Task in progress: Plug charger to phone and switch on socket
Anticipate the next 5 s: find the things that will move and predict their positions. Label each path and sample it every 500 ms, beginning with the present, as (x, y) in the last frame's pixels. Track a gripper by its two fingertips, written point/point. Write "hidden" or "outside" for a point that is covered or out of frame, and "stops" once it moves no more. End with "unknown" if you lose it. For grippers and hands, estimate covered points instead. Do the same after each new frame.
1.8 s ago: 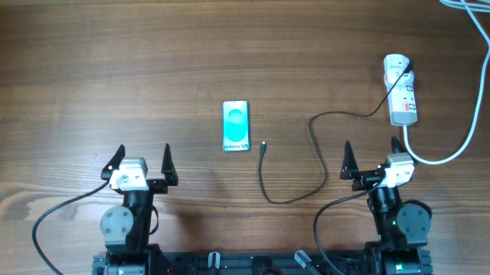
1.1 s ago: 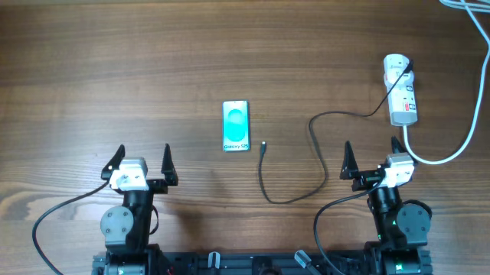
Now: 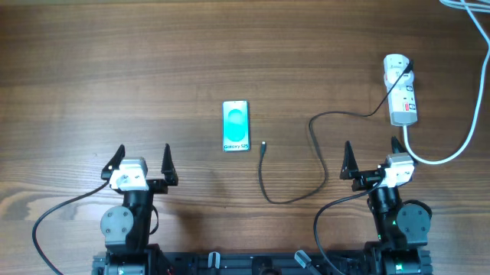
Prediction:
robot's left gripper: (125, 146)/(166, 146) (130, 145)/(171, 146) (151, 137)/(181, 146) (145, 131)/(173, 133) (173, 109)/(198, 100) (196, 125)/(234, 112) (205, 108)/(243, 101) (217, 114)/(253, 109) (221, 122)/(256, 119) stops

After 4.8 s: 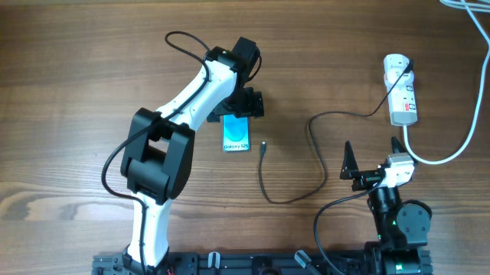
robot's left gripper: (221, 120)/(256, 117) (220, 119)/(254, 116) (221, 118)/(256, 115) (220, 123)/(254, 120) (219, 121)/(253, 118) (219, 120)/(253, 118) (219, 124)/(252, 121) (220, 123)/(253, 121) (219, 128)/(252, 125) stops

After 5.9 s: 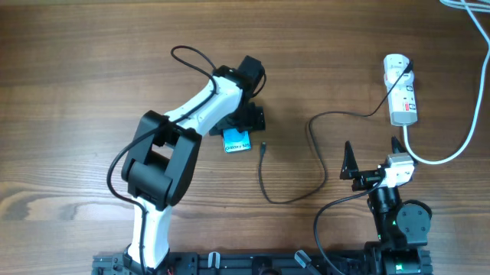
smartphone with turquoise screen: (235, 126) (235, 126) (236, 126) (241, 123) (250, 118) (258, 113) (253, 100) (239, 82) stops
robot's left gripper: (221, 133)/(255, 130) (221, 131)/(254, 126) (223, 130)/(251, 125) (222, 129)/(248, 124) (222, 132)/(245, 127) (243, 121)/(266, 112) (257, 105)/(266, 85) (239, 93)/(241, 64) stops

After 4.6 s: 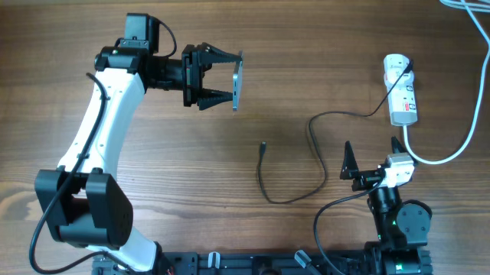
smartphone with turquoise screen: (237, 81) (238, 81) (238, 81) (238, 81) (238, 82) (238, 82) (238, 82) (238, 82) (238, 82) (234, 84) (223, 91)
robot's left gripper: (238, 93)/(239, 62) (238, 94)/(239, 62) (237, 94)/(240, 64) (237, 94)/(240, 64) (237, 94)/(240, 64) (237, 94)/(240, 64) (237, 94)/(240, 64) (237, 94)/(240, 64) (237, 94)/(240, 64) (237, 95)/(239, 65) (225, 97)/(233, 70)

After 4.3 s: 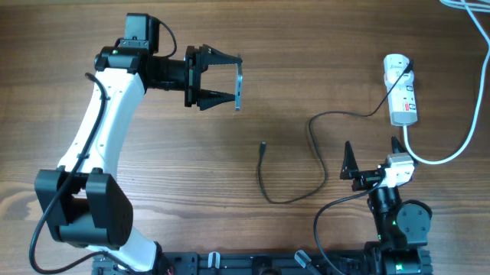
smartphone with turquoise screen: (238, 82) (228, 89) (217, 95) (207, 102) (214, 107) (217, 111) (221, 113) (233, 117) (251, 117) (264, 110) (271, 104)
robot's left gripper: (237, 94)/(240, 64) (232, 96)/(237, 68) (212, 99)/(224, 76) (198, 109)/(218, 94) (203, 110)/(227, 102) (206, 112)/(231, 108) (208, 113)/(233, 110) (221, 119)/(245, 111) (244, 124)/(265, 110) (258, 117)/(275, 98) (265, 114)/(280, 92)
robot's right gripper: (348, 142)/(391, 137) (348, 142)/(391, 137) (348, 142)/(391, 137) (348, 142)/(391, 137) (348, 142)/(391, 137) (348, 142)/(391, 137) (339, 145)/(369, 140) (335, 148)/(337, 152) (330, 153)/(335, 156) (324, 139)/(354, 147) (269, 139)/(308, 137)

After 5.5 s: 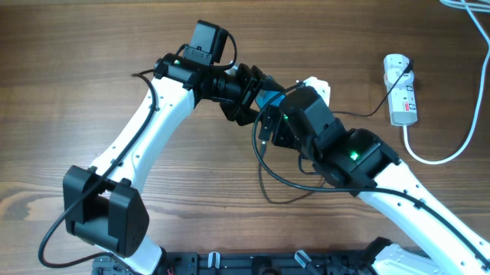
smartphone with turquoise screen: (276, 104) (276, 103) (279, 102) (279, 102) (280, 102) (282, 104) (285, 104) (288, 103) (281, 100) (273, 95) (272, 92)
robot's left gripper: (268, 115)/(282, 92) (268, 115)/(283, 91) (271, 113)/(285, 89) (272, 113)/(286, 89) (273, 113)/(286, 89) (272, 115)/(287, 87) (272, 116)/(289, 86) (275, 110)/(285, 91) (269, 103)/(276, 84) (270, 102)/(276, 85) (267, 98)/(272, 84)
robot's right gripper: (265, 115)/(303, 123) (274, 111)/(295, 116) (281, 110)/(290, 113) (282, 107)/(289, 109) (283, 107)/(286, 108) (284, 107)/(285, 108) (288, 109)/(288, 111) (288, 105)/(288, 106) (277, 98)/(277, 100) (272, 95)/(272, 97) (271, 91)/(270, 93)

